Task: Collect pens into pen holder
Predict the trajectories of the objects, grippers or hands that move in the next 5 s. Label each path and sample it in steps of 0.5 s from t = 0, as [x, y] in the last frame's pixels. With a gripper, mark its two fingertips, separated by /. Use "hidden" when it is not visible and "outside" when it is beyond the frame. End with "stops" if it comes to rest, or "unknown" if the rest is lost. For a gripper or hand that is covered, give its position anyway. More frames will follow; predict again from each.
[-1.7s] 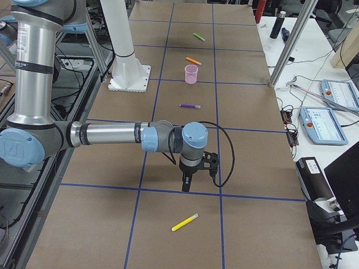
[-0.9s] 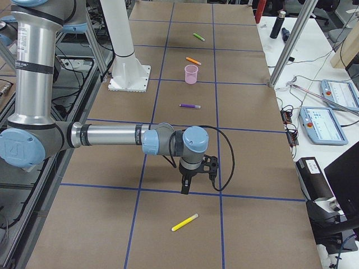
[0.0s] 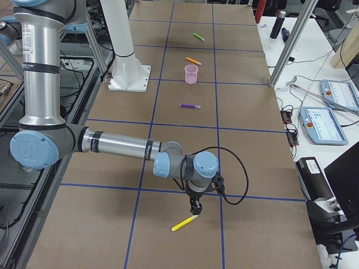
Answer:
robot's right gripper: [187, 191]/[192, 211] [184, 207]/[191, 226] [183, 211]/[190, 230] [183, 212]/[189, 229] [183, 211]/[189, 229] [182, 210]/[189, 227] [186, 211]/[192, 227] [186, 212]/[191, 227] [185, 213]/[190, 227] [185, 215]/[189, 226] [186, 218]/[188, 222]

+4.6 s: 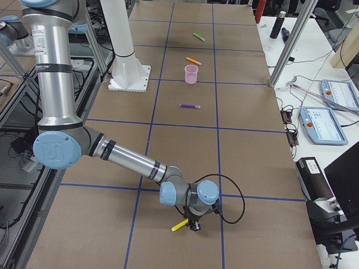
yellow pen: [185, 222] [188, 218] [193, 201] [205, 164] [208, 122] [205, 86] [201, 65] [200, 62] [200, 62] [198, 64] [196, 66]
robot's left gripper: outside outside outside outside outside outside outside outside outside outside/[205, 1] [210, 6]/[208, 10]
robot's right gripper: [185, 215]/[189, 226] [187, 218]/[188, 222] [197, 204]/[198, 208] [211, 171]/[211, 174] [211, 121]/[210, 123] [206, 82]/[206, 84] [203, 63]/[203, 65] [201, 57]/[201, 59] [202, 61]/[202, 63] [199, 64]/[199, 66] [198, 61]/[198, 65]

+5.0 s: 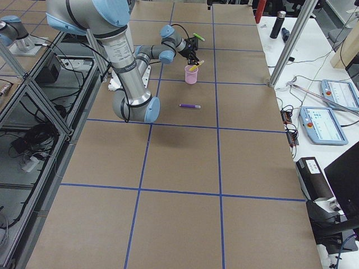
robot's left gripper: [210, 5]/[208, 9] [209, 16]/[206, 20] [206, 22]/[200, 25] [205, 27]/[198, 31] [204, 32]/[196, 36] [204, 35]/[197, 38] [203, 36]/[199, 38] [203, 36]/[199, 38] [202, 37]/[199, 39] stops
robot's right gripper: [198, 62]/[198, 65] [196, 54]/[196, 66] [201, 66]/[200, 78] [203, 78]/[203, 91] [203, 85]/[203, 98] [203, 86]/[204, 99] [204, 86]/[204, 99] stops

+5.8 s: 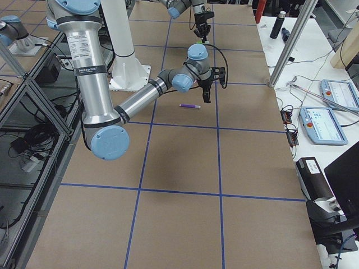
robot's left gripper: [205, 42]/[203, 43] [200, 50]/[199, 51] [198, 58]/[196, 59] [198, 63]/[196, 65] [197, 65]/[195, 66] [196, 66]/[194, 67] [198, 62]/[191, 67] [204, 52]/[197, 57] [206, 40]/[202, 45] [207, 31]/[201, 36] [203, 31]/[198, 36]
robot's right gripper: [209, 89]/[209, 102] [210, 91]/[209, 104] [210, 92]/[210, 105] [211, 93]/[210, 106] [211, 94]/[210, 107] [211, 94]/[210, 107] [211, 94]/[210, 107] [211, 97]/[210, 110] [204, 98]/[201, 110] [194, 94]/[193, 105] [193, 92]/[193, 103]

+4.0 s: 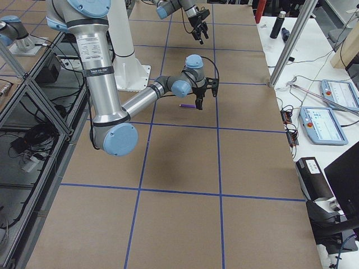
purple pen: [190, 106] [190, 106] [190, 106] [190, 106] [190, 106] [190, 106] [190, 106] [192, 97] [195, 88] [195, 73] [195, 66]
robot's left gripper: [206, 40]/[202, 44] [206, 30]/[201, 36] [203, 31]/[198, 36] stops
robot's right gripper: [203, 98]/[201, 109] [194, 94]/[192, 105] [193, 92]/[193, 103] [194, 100]/[193, 109] [193, 102]/[193, 109] [193, 104]/[193, 109] [193, 106]/[193, 109] [194, 102]/[194, 104] [197, 87]/[197, 89] [197, 70]/[197, 72] [197, 61]/[198, 63]

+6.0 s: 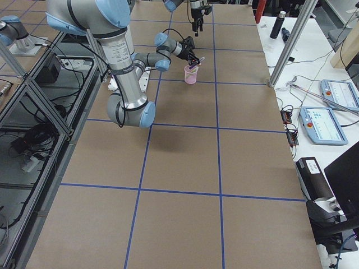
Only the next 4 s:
robot's left gripper: [201, 32]/[196, 36] [201, 33]/[196, 37] [201, 34]/[197, 39] [202, 40]/[198, 45] [200, 49]/[194, 54] [197, 57]/[192, 62] [197, 59]/[192, 63] stops
robot's right gripper: [199, 61]/[199, 63] [197, 61]/[198, 63] [196, 56]/[198, 65] [198, 64]/[199, 75] [207, 82]/[207, 94] [209, 93]/[209, 107] stops

